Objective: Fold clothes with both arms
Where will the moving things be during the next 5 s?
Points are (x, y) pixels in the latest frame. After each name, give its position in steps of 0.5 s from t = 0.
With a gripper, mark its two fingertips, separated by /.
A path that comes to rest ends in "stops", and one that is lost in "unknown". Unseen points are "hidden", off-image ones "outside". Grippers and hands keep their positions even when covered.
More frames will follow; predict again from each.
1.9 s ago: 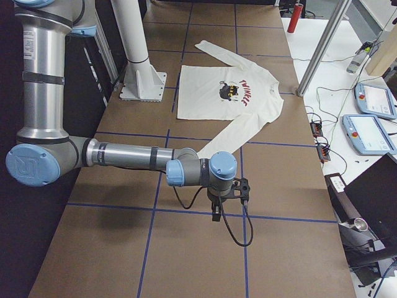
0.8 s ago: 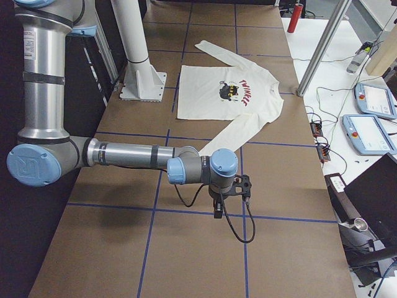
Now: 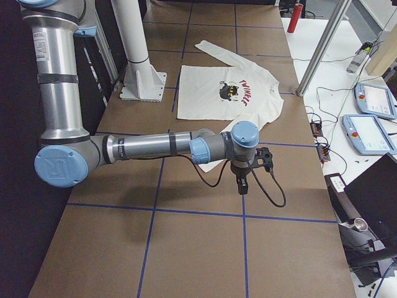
robot's left gripper: outside/(230, 1) outside stops
robot's right gripper: (237, 172)/(241, 192) (248, 162)/(255, 182) (250, 151)/(255, 170) (235, 142)/(234, 159) (214, 149)/(211, 160) (210, 159)/(207, 168) (208, 165)/(206, 175) (208, 167)/(206, 174) (208, 168)/(208, 168) (211, 148)/(211, 149) (228, 107)/(228, 107)

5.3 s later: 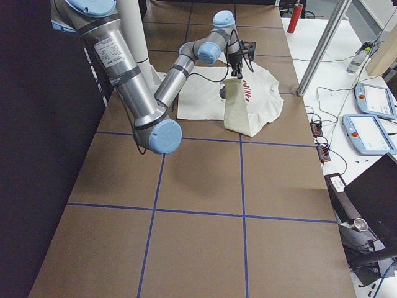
robot's left gripper: outside outside outside outside outside outside (236, 10)/(229, 14) (218, 24)/(211, 29) (204, 41)/(197, 46) (201, 45)/(195, 49) (200, 46)/(197, 48)
robot's right gripper: (240, 80)/(240, 80) (256, 43)/(256, 43) (245, 52)/(245, 52) (245, 52)/(245, 52) (248, 43)/(247, 48) (256, 36)/(255, 45) (265, 52)/(267, 61) (265, 82)/(270, 94) (254, 105)/(260, 119) (251, 108)/(257, 122) (251, 108)/(257, 122)

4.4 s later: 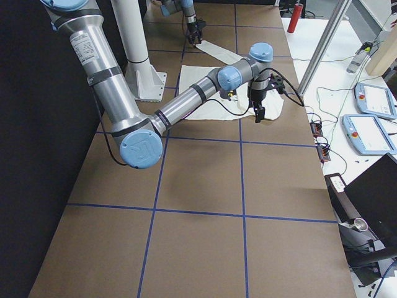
robot's left gripper: (201, 44)/(195, 49) (200, 46)/(197, 48) (199, 46)/(199, 46) (214, 38)/(214, 38) (238, 33)/(237, 33) (256, 36)/(256, 36) (263, 56)/(263, 56) (252, 81)/(252, 81) (249, 90)/(249, 90) (248, 88)/(245, 94) (252, 78)/(247, 85)
robot's right gripper: (251, 108)/(257, 122) (251, 108)/(257, 122) (251, 108)/(257, 122) (249, 116)/(255, 130) (245, 132)/(253, 148) (243, 138)/(251, 154) (243, 139)/(251, 155) (243, 140)/(251, 156) (243, 140)/(251, 156) (245, 137)/(253, 153) (248, 125)/(255, 140)

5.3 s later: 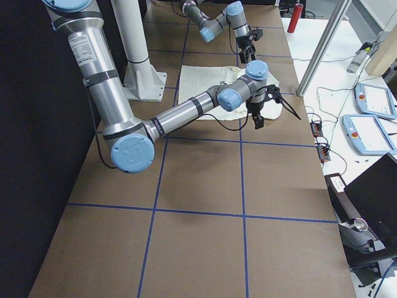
robot's left gripper: (255, 63)/(249, 70) (261, 37)/(253, 44) (259, 31)/(250, 38) (258, 30)/(250, 36) (258, 30)/(249, 37) (257, 30)/(249, 37) (257, 31)/(249, 37) (257, 31)/(249, 38) (256, 33)/(248, 39) (254, 34)/(247, 40) (244, 43)/(239, 49)
robot's right gripper: (250, 114)/(257, 128) (255, 96)/(260, 108) (254, 89)/(256, 98) (249, 91)/(251, 98) (245, 97)/(248, 102) (246, 100)/(248, 103) (248, 102)/(250, 103) (252, 106)/(252, 106) (253, 110)/(256, 112) (254, 101)/(262, 108) (247, 91)/(252, 101)

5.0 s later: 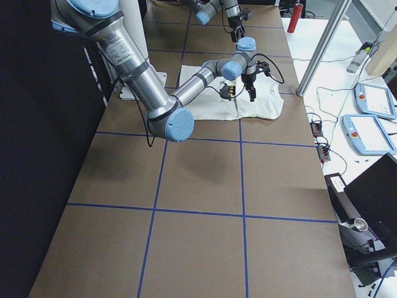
robot's left gripper: (244, 43)/(239, 48) (223, 51)/(221, 55) (207, 59)/(206, 62) (194, 65)/(194, 66) (188, 66)/(188, 68) (186, 65)/(186, 68) (183, 66)/(183, 69) stops
robot's right gripper: (248, 91)/(252, 101) (222, 88)/(220, 101) (201, 95)/(196, 109) (189, 98)/(182, 110) stops

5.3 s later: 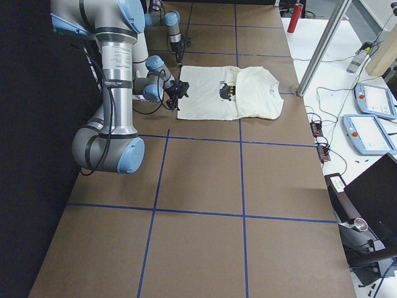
cream long-sleeve shirt: (229, 92) (229, 92) (229, 92) (229, 92) (229, 92) (229, 92) (229, 92) (229, 92) (226, 90) (221, 87) (215, 84)
robot's left gripper: (181, 67)/(181, 68) (182, 66)/(182, 66) (182, 66)/(182, 66) (183, 65)/(183, 65) (183, 65)/(183, 65) (184, 65)/(184, 65) (184, 65)/(184, 65) (184, 64)/(184, 64) (181, 58)/(181, 58) (172, 33)/(172, 33) (181, 27)/(181, 28)
robot's right gripper: (187, 98)/(180, 110) (188, 99)/(180, 111) (187, 103)/(179, 114) (180, 111)/(174, 121) (180, 113)/(175, 121) (181, 114)/(177, 121) (183, 114)/(180, 119) (182, 117)/(182, 117) (183, 106)/(183, 106) (175, 81)/(175, 81) (181, 77)/(181, 77)

